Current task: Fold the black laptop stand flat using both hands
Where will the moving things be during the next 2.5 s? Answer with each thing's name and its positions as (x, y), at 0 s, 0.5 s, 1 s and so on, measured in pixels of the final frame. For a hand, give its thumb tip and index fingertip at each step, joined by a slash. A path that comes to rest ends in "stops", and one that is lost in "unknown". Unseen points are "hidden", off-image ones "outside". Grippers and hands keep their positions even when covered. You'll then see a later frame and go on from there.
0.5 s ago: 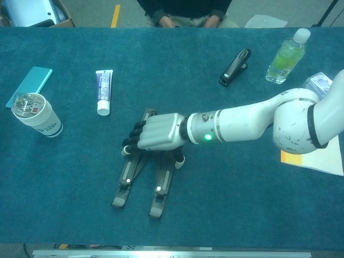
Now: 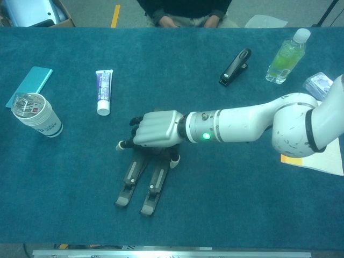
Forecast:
black folding laptop stand: (151, 161) (158, 160) stops
white five-fingered robot hand: (172, 166)/(118, 149) (172, 163)/(123, 147) (180, 139)/(129, 109) (246, 81)/(219, 19) outside outside
human hand on the left: (177, 26)/(175, 30) (178, 26)/(175, 30) (178, 26)/(176, 30) (182, 25)/(179, 28) stops

